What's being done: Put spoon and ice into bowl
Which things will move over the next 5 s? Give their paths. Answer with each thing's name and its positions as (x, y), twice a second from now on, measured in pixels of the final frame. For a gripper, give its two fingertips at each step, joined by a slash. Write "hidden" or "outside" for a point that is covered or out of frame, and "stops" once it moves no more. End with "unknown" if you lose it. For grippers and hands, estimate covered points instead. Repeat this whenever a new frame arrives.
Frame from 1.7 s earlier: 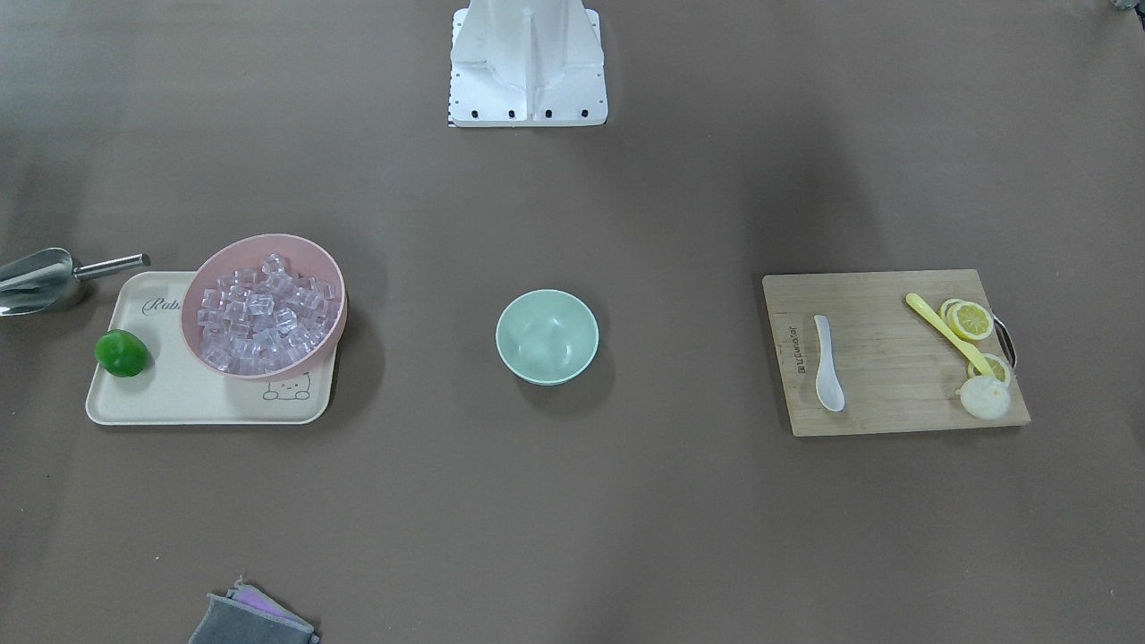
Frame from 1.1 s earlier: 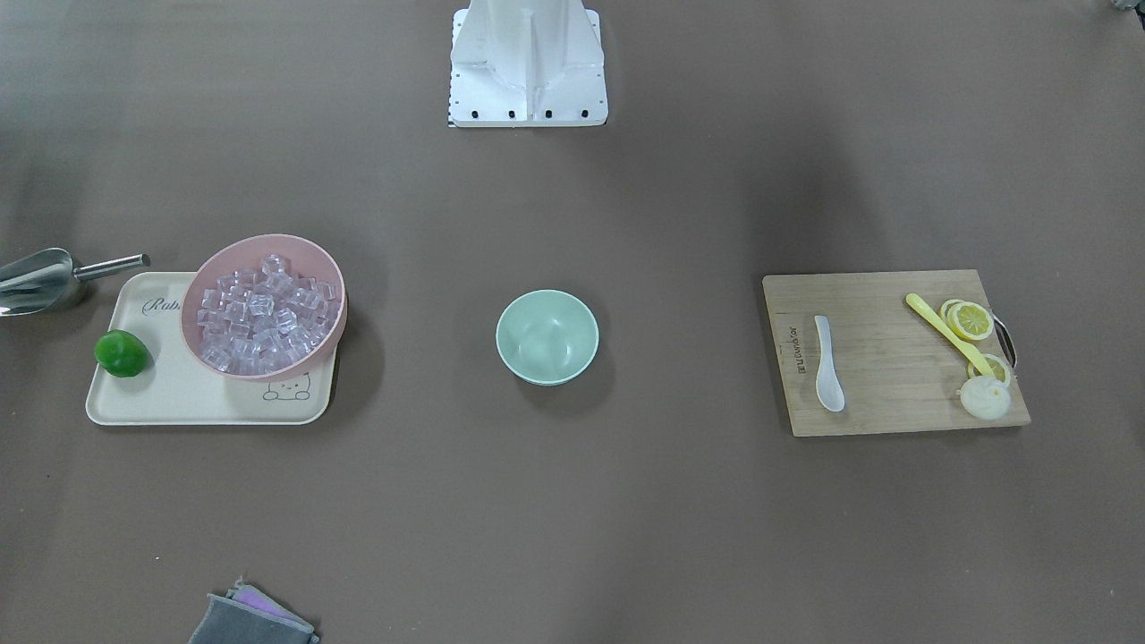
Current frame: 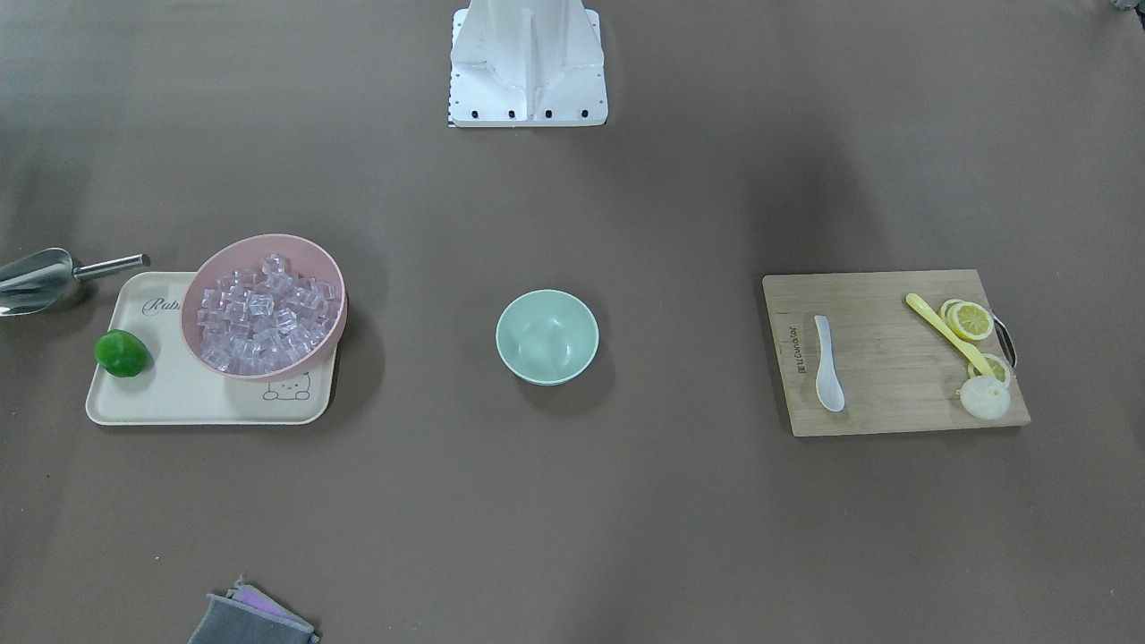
robot's left gripper: outside outside outside (1097, 299)/(1023, 276) (943, 333)/(878, 315) (891, 346)/(823, 332) (876, 360)/(813, 349) (857, 365)/(812, 357) (846, 362)/(824, 358) stops

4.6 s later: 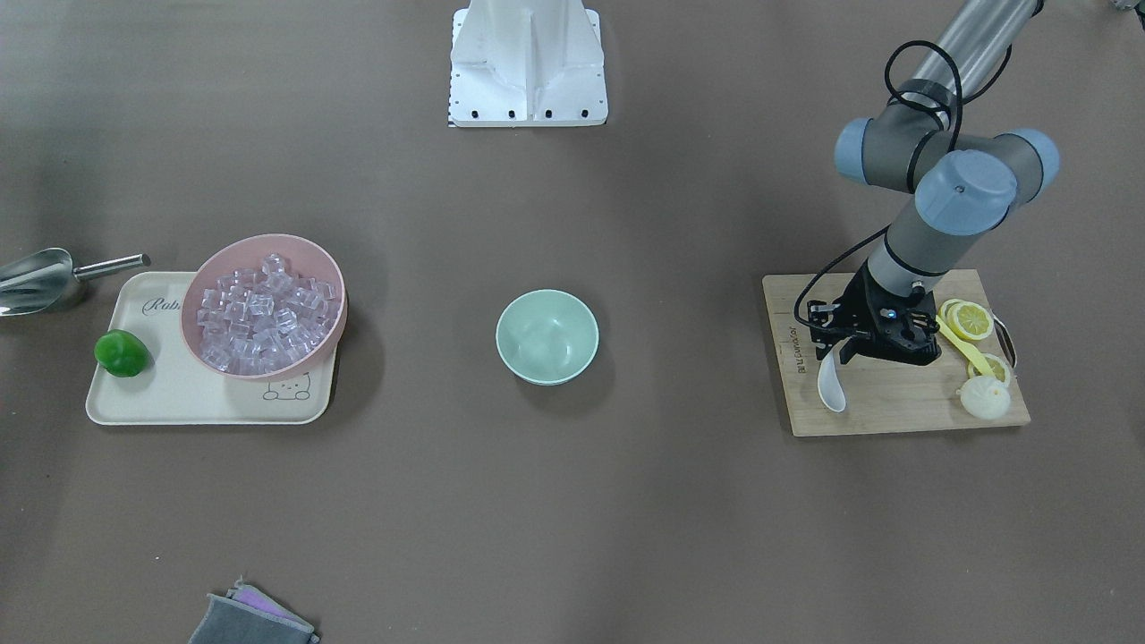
white ceramic spoon: (832, 372) (829, 372) (815, 354) (793, 338) (751, 336) (709, 335) (693, 336) (690, 338) stops
robot's left gripper: (843, 361)/(821, 357) (838, 360)/(818, 356) (824, 349)/(813, 347) (794, 321)/(782, 319) (756, 321)/(744, 317) (712, 317)/(700, 313) (701, 320)/(688, 316) stops
robot's right gripper: outside outside outside outside outside (63, 226)/outside (215, 266)/(136, 269) (262, 295)/(187, 300) (273, 319)/(200, 325) (275, 327)/(208, 331) (270, 329)/(208, 334)

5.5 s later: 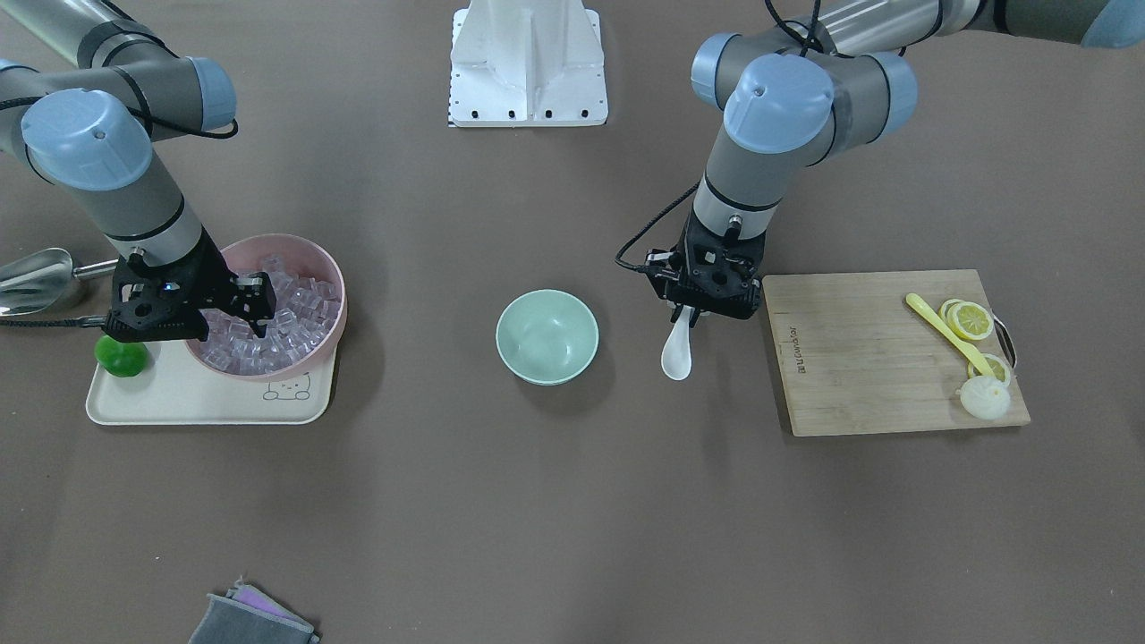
white ceramic spoon: (680, 340) (680, 343) (679, 345) (679, 347) (678, 349) (678, 349) (678, 349) (676, 350) (662, 347) (644, 343) (627, 339)
robot's left gripper: (691, 325)/(678, 322) (692, 330)/(680, 327) (691, 332)/(679, 329) (690, 334)/(678, 331) (690, 335)/(677, 332) (690, 335)/(678, 332) (689, 335)/(677, 332) (687, 336)/(675, 333) (685, 337)/(673, 334) (683, 336)/(671, 333) (650, 329)/(638, 325)
robot's right gripper: (263, 336)/(206, 339) (262, 339)/(217, 341) (267, 338)/(223, 341) (269, 341)/(224, 344) (266, 347)/(221, 350) (267, 349)/(229, 351) (267, 352)/(235, 354) (267, 352)/(236, 354) (259, 354)/(241, 354) (259, 339)/(241, 341) (256, 321)/(237, 323)

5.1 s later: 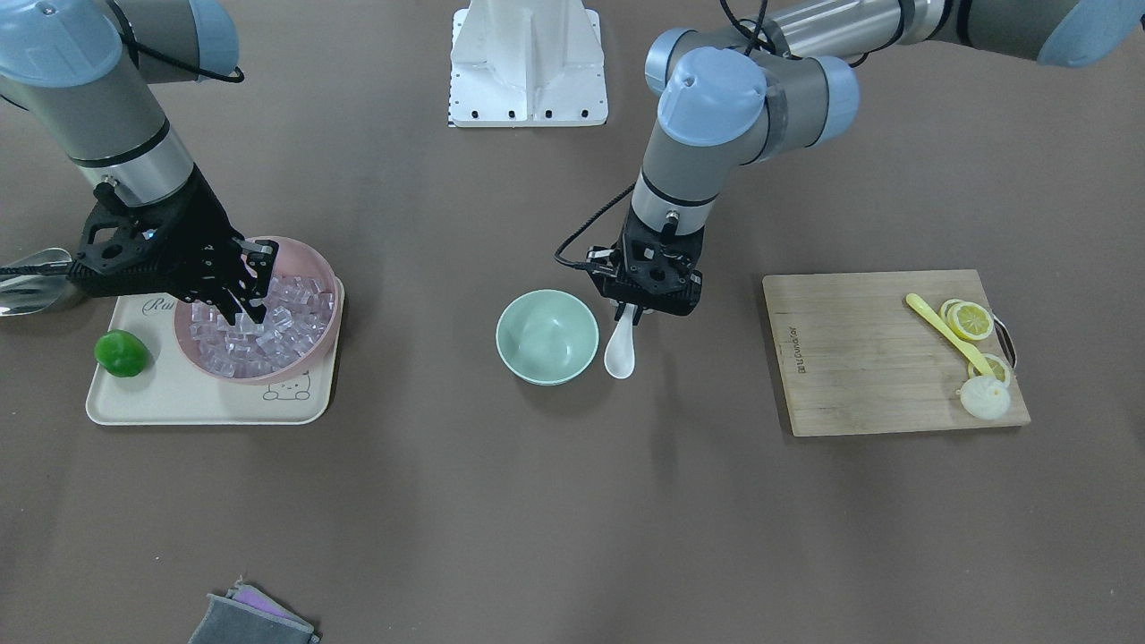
white ceramic spoon: (623, 338) (591, 332) (559, 325) stops
clear ice cube: (245, 318) (252, 321) (258, 323) (284, 324) (347, 325) (437, 329) (527, 332) (545, 356) stops
robot's left gripper: (635, 324)/(623, 320) (583, 297)/(571, 294) (565, 291)/(552, 289) (598, 308)/(536, 296) (734, 356)/(661, 337) (855, 392)/(773, 371) (889, 408)/(805, 389) (895, 396)/(811, 376) (923, 392)/(840, 372) (1134, 381)/(1039, 365) outside
robot's right gripper: (260, 321)/(241, 323) (274, 324)/(254, 325) (277, 327)/(257, 328) (287, 326)/(268, 327) (374, 338)/(355, 339) (497, 362)/(479, 362) (543, 338)/(527, 338) (553, 315)/(510, 317) (447, 319)/(371, 321) (111, 352)/(14, 370) outside

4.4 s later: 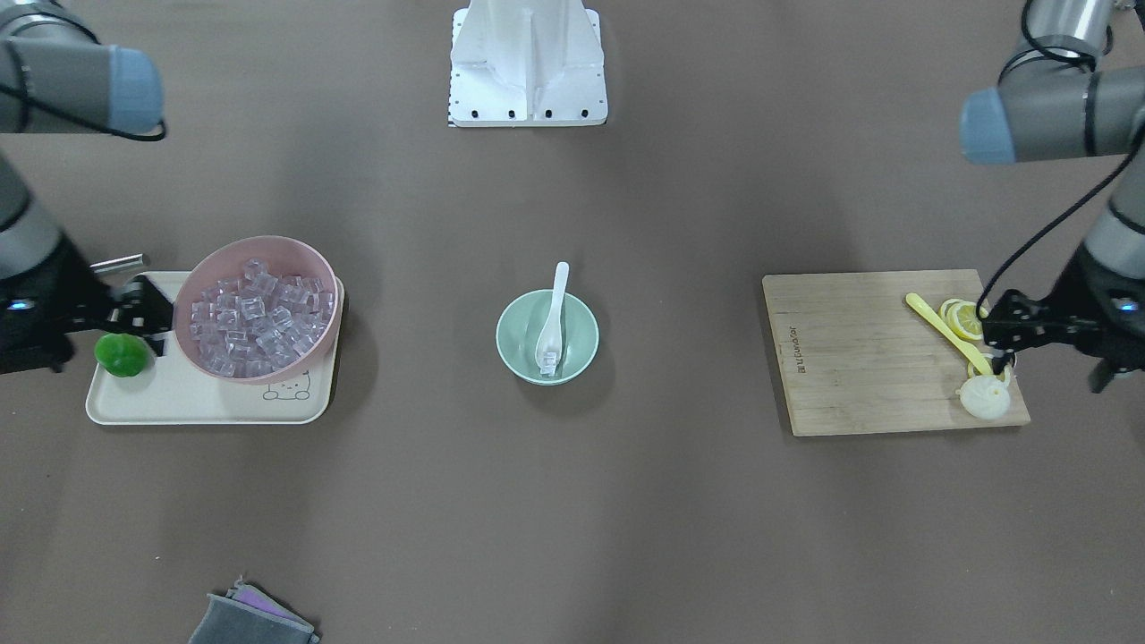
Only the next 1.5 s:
robot's left gripper: (1093, 388)/(1001, 372) outside outside outside
robot's right gripper: (167, 351)/(74, 365) outside outside outside

